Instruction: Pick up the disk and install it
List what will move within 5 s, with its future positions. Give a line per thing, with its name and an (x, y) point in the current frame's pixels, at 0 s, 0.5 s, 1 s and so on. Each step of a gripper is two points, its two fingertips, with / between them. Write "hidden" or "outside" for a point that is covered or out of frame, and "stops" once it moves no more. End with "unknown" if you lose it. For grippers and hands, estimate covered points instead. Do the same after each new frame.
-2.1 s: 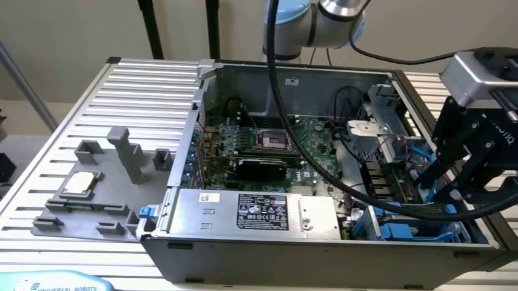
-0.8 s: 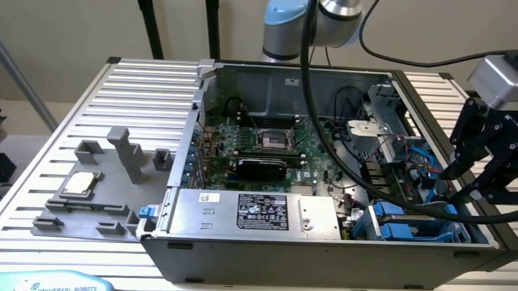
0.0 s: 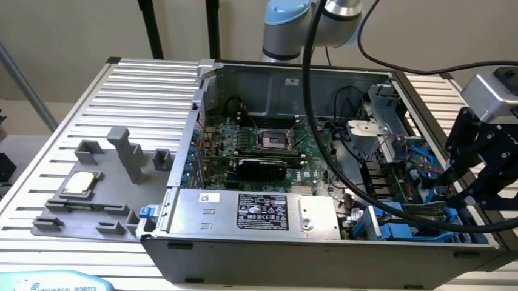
gripper: (444, 183)/(456, 203) (437, 183)/(447, 203) (430, 179)/(441, 200) (426, 175)/(441, 203) (429, 182)/(445, 212) (431, 186)/(447, 216) (434, 184)/(450, 214) (437, 186)/(449, 209) (438, 186)/(450, 208) (439, 189)/(449, 206) (441, 192)/(447, 203)

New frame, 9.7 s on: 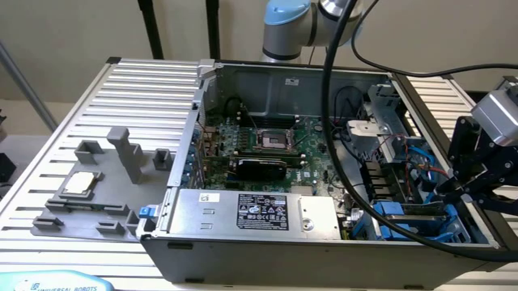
blue drive cable: (427, 188) (427, 188) (425, 187) (420, 185) (418, 185) stops
gripper: (445, 189)/(451, 199) (446, 192)/(449, 196) (443, 192)/(445, 196) (431, 192)/(434, 196) (429, 194)/(432, 199) (428, 197)/(430, 201) (425, 198)/(428, 202) stops

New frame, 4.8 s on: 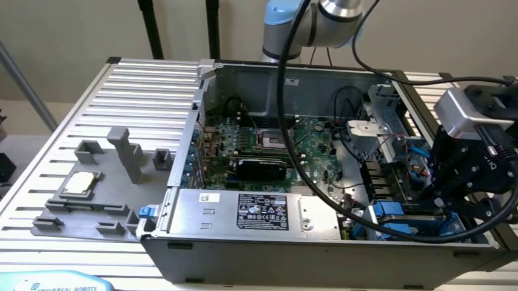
blue drive cable: (415, 187) (415, 187) (415, 187) (415, 187) (414, 187) (414, 187) (414, 187) (419, 182) (423, 178) (421, 174) (419, 172)
gripper: (425, 200)/(426, 204) (424, 198)/(425, 202) (425, 199)/(426, 203) (425, 199)/(426, 203) (424, 201)/(425, 205) (423, 202)/(424, 206) (422, 199)/(426, 208) (429, 191)/(433, 201) (438, 181)/(442, 191) (438, 177)/(442, 186) (430, 172)/(434, 182)

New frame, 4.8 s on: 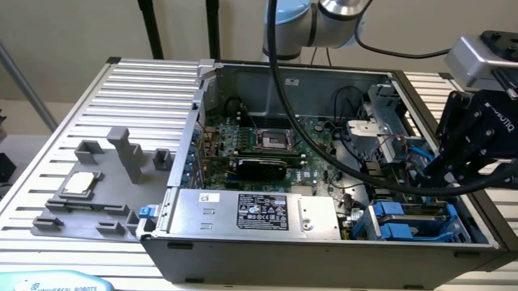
blue drive cable: (419, 172) (418, 172) (417, 172) (416, 172) (415, 171) (415, 171) (414, 172) (413, 174) (412, 176) (411, 179) (411, 182)
gripper: (432, 174)/(436, 183) (428, 173)/(432, 182) (424, 175)/(428, 185) (421, 174)/(425, 183) (420, 175)/(424, 183) (421, 178)/(423, 182) (421, 178)/(423, 182) (416, 179)/(417, 184) (413, 183)/(415, 188) (412, 187)/(413, 192) (411, 191)/(413, 195)

